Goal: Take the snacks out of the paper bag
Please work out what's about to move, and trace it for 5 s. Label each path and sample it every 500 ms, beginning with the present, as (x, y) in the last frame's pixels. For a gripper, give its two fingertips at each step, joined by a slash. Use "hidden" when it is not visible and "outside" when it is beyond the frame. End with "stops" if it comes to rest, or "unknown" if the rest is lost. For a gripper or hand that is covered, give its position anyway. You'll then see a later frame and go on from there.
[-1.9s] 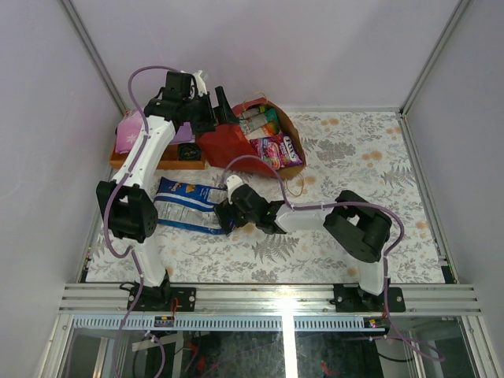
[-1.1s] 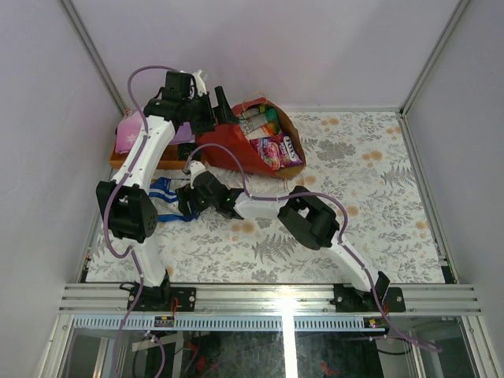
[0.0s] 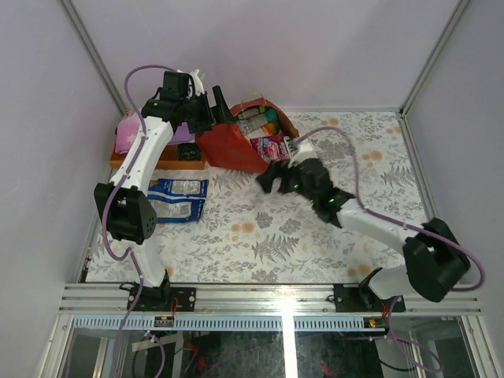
purple candy packet: (276, 151) (274, 151) (274, 151) (276, 150) (302, 152) (342, 153) (363, 143) (367, 144) (366, 143) (366, 129) (360, 123)
orange candy packet: (264, 138) (264, 138) (264, 138) (264, 139) (265, 142) (267, 146) (268, 146) stops
robot's left gripper: (214, 128)/(236, 121) (214, 130)/(236, 122) (217, 131)/(239, 124) (217, 130)/(239, 124) (219, 131)/(242, 125) (236, 122)/(262, 125) (248, 100)/(269, 107) (264, 109)/(264, 109) (270, 114)/(270, 114) stops
robot's right gripper: (255, 180)/(276, 176) (280, 157)/(296, 166) (285, 157)/(295, 169) (285, 153)/(287, 156) (301, 155)/(301, 155) (353, 154)/(353, 154) (376, 131)/(380, 149) (372, 120)/(385, 138) (360, 144)/(369, 156) (365, 131)/(370, 141) (351, 125)/(351, 127)

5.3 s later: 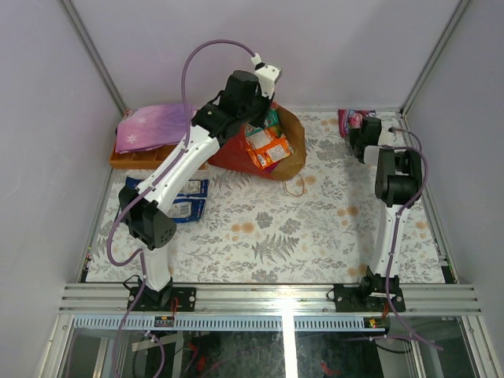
purple candy packet: (358, 124) (367, 125) (375, 127) stops
orange candy packet: (270, 150) (270, 150) (270, 150) (272, 153) (271, 153) (270, 153) (269, 153) (269, 150) (278, 169) (311, 167) (328, 157)
robot's left gripper: (269, 114)/(269, 114) (270, 115)/(270, 115) (271, 117)/(271, 117) (270, 116)/(270, 116) (271, 120)/(271, 120) (271, 121)/(271, 121) (268, 123)/(268, 123) (266, 124)/(266, 124) (263, 123)/(263, 123) stops
robot's right gripper: (353, 130)/(353, 131) (367, 133)/(367, 135) (373, 128)/(374, 133) (367, 124)/(373, 142) (336, 127)/(345, 141) (280, 150)/(288, 162) (275, 156)/(283, 169) (277, 155)/(278, 156) (289, 166)/(289, 166) (343, 172)/(343, 172) (332, 156)/(332, 156)

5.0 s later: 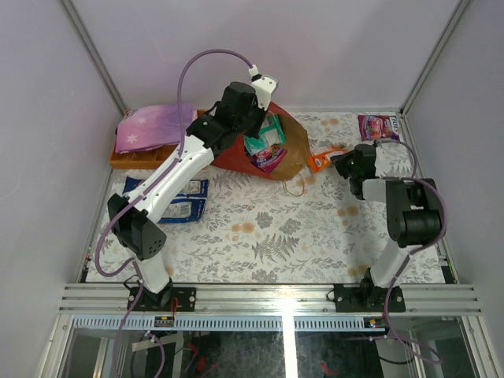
orange candy packet: (328, 158) (327, 136) (327, 127) stops
teal candy packet: (264, 135) (264, 135) (264, 135) (264, 135) (263, 135) (263, 135) (264, 135) (266, 135) (287, 149) (312, 167) (328, 174)
robot's right gripper: (332, 158)/(332, 158) (333, 140)/(333, 140) (328, 123)/(334, 138) (290, 132)/(299, 144) (255, 138)/(261, 148) (257, 143)/(264, 155) (256, 130)/(260, 141) (263, 137)/(263, 137) (287, 158)/(287, 158) (334, 193)/(334, 194) (329, 171)/(329, 172)

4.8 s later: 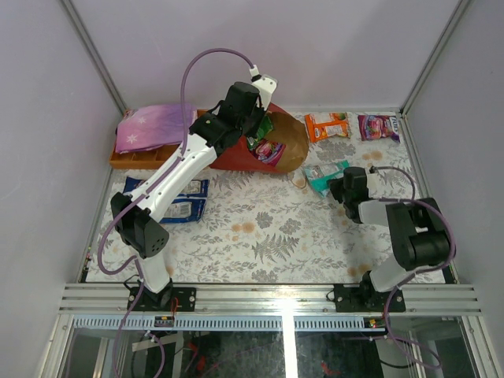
red paper bag: (259, 140) (259, 140) (259, 141) (259, 146) (259, 155) (260, 165) stops
teal candy packet: (327, 178) (330, 167) (333, 158) stops
purple candy packet: (269, 152) (269, 152) (268, 153) (268, 158) (265, 170) (263, 184) (262, 184) (262, 183) (259, 194) (297, 181) (352, 155)
green candy packet: (258, 131) (258, 131) (258, 132) (259, 137) (262, 147) (266, 158) stops
robot's left gripper: (256, 123)/(256, 123) (256, 123)/(256, 123) (254, 123)/(254, 123) (253, 121)/(253, 121) (244, 135)/(244, 135) (244, 138)/(244, 138) (244, 141)/(244, 141) (245, 141)/(245, 141) (244, 141)/(244, 141) (246, 133)/(246, 133) (248, 125)/(248, 125)
robot's right gripper: (329, 182)/(330, 183) (331, 164)/(331, 165) (334, 162)/(334, 162) (329, 148)/(336, 168) (311, 139)/(323, 158) (290, 181)/(303, 192) (253, 187)/(266, 199) (253, 185)/(262, 197) (259, 193)/(259, 193) (305, 169)/(305, 169) (366, 146)/(366, 146)

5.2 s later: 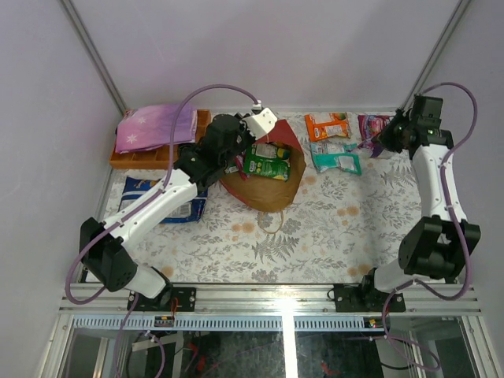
purple candy packet: (370, 146) (365, 137) (368, 164) (373, 176) (379, 179) (381, 181) (381, 181) (382, 180) (385, 173) (383, 158) (382, 158)
robot's left gripper: (247, 128)/(247, 128) (249, 126)/(249, 126) (262, 127)/(262, 127) (264, 122)/(264, 122) (262, 123)/(262, 123) (262, 125)/(262, 125) (261, 126)/(261, 126) (259, 125)/(259, 125) (258, 124)/(258, 124) stops
robot's right gripper: (373, 138)/(373, 138) (374, 118)/(374, 118) (369, 153)/(369, 153) (390, 153)/(420, 155) (379, 178)/(382, 199) (378, 192)/(368, 212) (384, 197)/(376, 211) (379, 190)/(377, 198) (386, 187)/(386, 187) (387, 164)/(387, 164) (383, 165)/(384, 176)

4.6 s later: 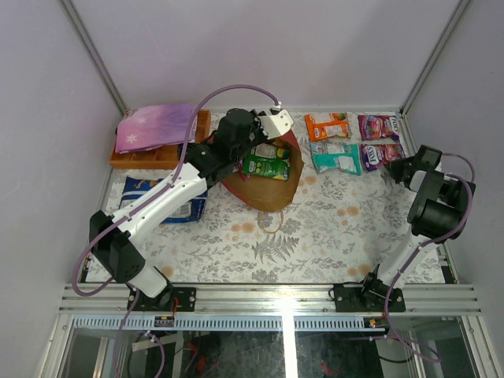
green candy packet: (266, 162) (266, 162) (266, 162) (266, 162) (266, 162) (265, 161) (264, 161) (263, 162) (262, 167) (282, 198) (332, 180)
robot's left gripper: (256, 123)/(256, 123) (255, 123)/(255, 123) (255, 122)/(255, 122) (253, 121)/(253, 121) (252, 121)/(252, 121) (253, 122)/(253, 122) (257, 124)/(257, 124) (258, 128)/(258, 128) stops
robot's right gripper: (386, 165)/(386, 165) (384, 162)/(386, 177) (347, 125)/(348, 128) (320, 157)/(320, 157) (321, 127)/(324, 134) (268, 174)/(276, 185) (249, 167)/(253, 188) (259, 165)/(263, 180) (257, 172)/(257, 172) (285, 203)/(285, 203) (335, 181)/(335, 181)

